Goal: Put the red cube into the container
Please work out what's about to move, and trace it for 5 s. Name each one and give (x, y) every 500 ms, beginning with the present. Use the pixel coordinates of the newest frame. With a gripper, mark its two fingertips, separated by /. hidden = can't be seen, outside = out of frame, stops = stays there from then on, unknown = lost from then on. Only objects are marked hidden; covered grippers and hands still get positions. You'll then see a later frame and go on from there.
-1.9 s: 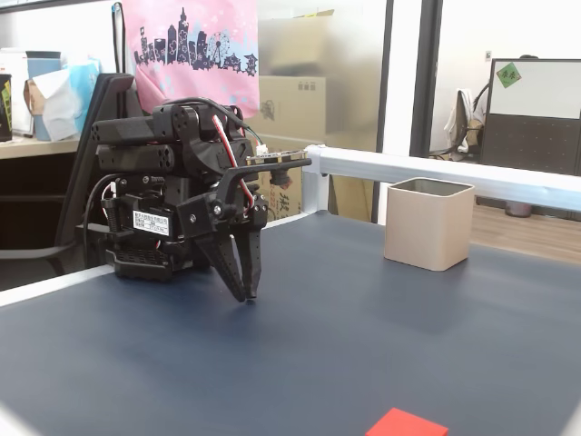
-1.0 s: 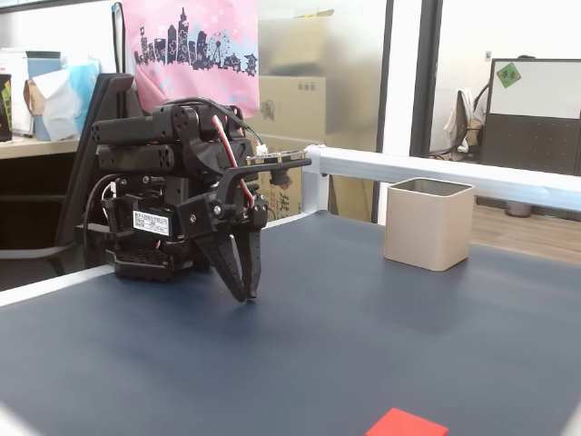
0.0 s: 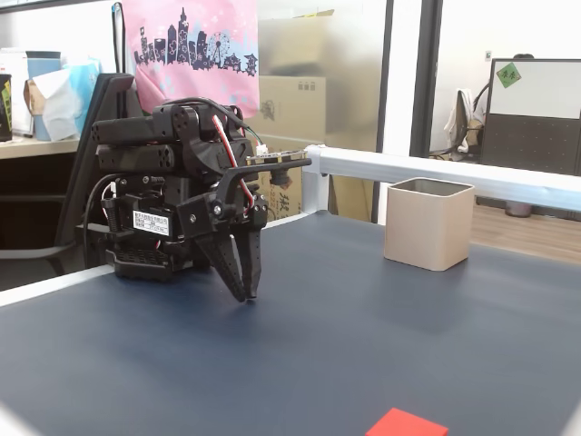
black robot gripper: (241, 301)/(251, 297) (241, 301)/(251, 297) (241, 301)/(251, 297) (242, 301)/(252, 297) (258, 296)/(269, 293) (270, 280)/(286, 279) (279, 316)/(331, 307) (305, 392)/(392, 356) (345, 429)/(439, 387) (380, 434)/(469, 410) (386, 434)/(462, 432)

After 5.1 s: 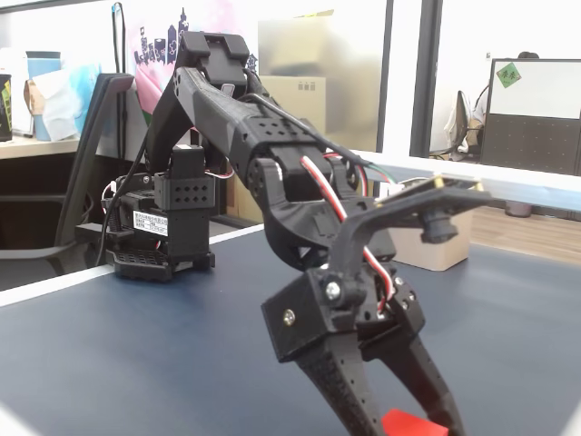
red cube: (407, 434) (410, 434) (425, 347) (460, 214) (446, 165) (431, 152) hidden hidden hidden hidden hidden
black robot gripper: (387, 434)/(460, 434) (392, 434)/(442, 434) (426, 361)/(461, 344) (471, 221)/(470, 211) (459, 171)/(448, 164) (445, 159)/(433, 152) (443, 156)/(426, 147) (445, 155)/(422, 141) (446, 153)/(417, 135) (447, 153)/(416, 134) (457, 157)/(443, 149)

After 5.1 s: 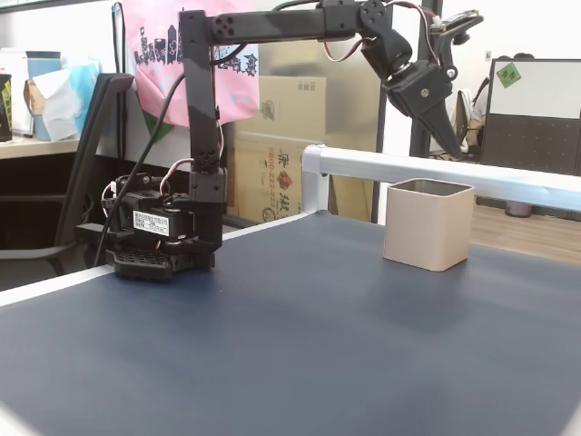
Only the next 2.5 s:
black robot gripper: (459, 158)/(450, 153) (386, 209)/(391, 205) (312, 262)/(322, 258) (282, 285)/(292, 280) (258, 295)/(269, 290) (244, 301)/(255, 296)

